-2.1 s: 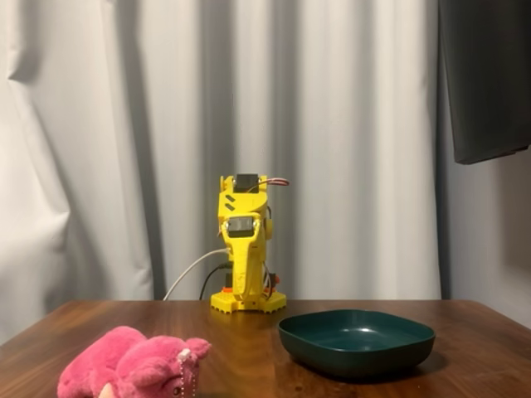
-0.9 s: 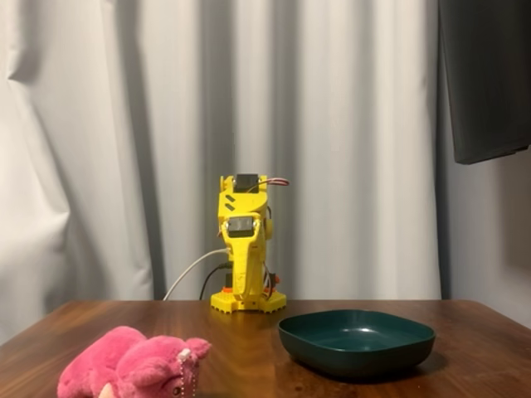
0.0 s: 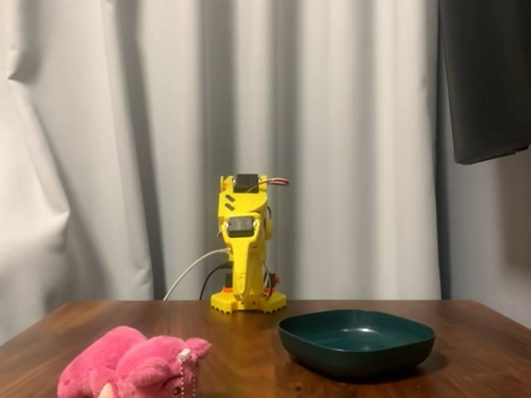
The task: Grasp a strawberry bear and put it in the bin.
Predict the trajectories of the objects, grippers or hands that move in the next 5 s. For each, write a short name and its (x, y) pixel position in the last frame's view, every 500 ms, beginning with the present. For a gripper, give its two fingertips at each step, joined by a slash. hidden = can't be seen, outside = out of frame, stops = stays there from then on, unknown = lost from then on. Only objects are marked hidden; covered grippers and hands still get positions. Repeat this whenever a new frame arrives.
yellow robot gripper: (238, 298)/(241, 299) (238, 298)/(241, 299) (235, 262)/(239, 275) (233, 226)/(237, 251) (227, 189)/(231, 220) (199, 208)/(212, 234) (160, 261)/(183, 281) (130, 306)/(163, 326) (136, 295)/(174, 331) (134, 358)/(178, 362) (132, 343)/(175, 365)

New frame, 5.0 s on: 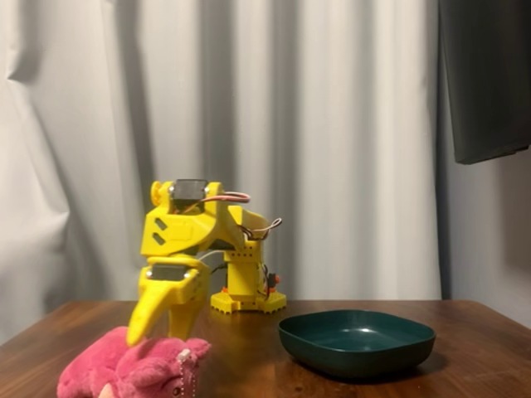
pink plush bear: (132, 370) (132, 371) (139, 366) (180, 256) (190, 216) (299, 152) (296, 95) (289, 107) (301, 174) (312, 240) (317, 274)
yellow robot gripper: (132, 343)/(175, 365) (106, 361)/(152, 367) (129, 360)/(144, 358) (169, 250)/(181, 255) (178, 203)/(191, 214) (290, 138)/(284, 153) (294, 77)/(288, 94) (289, 90)/(284, 106) (296, 160)/(291, 173) (304, 230)/(299, 240) (316, 244)/(310, 260)

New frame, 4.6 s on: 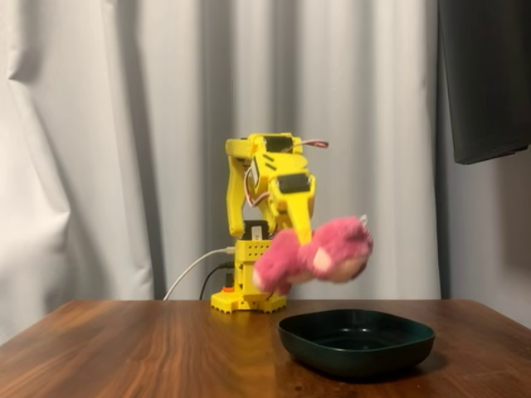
pink plush bear: (314, 254) (318, 279) (321, 303) (322, 318) (317, 318) stops
yellow robot gripper: (305, 244)/(300, 254) (318, 244)/(312, 261) (332, 244)/(324, 269) (330, 231)/(323, 254) (305, 196)/(301, 207) (266, 212)/(266, 216) (250, 254)/(250, 256) (254, 290)/(254, 291) (251, 297)/(251, 298) stops

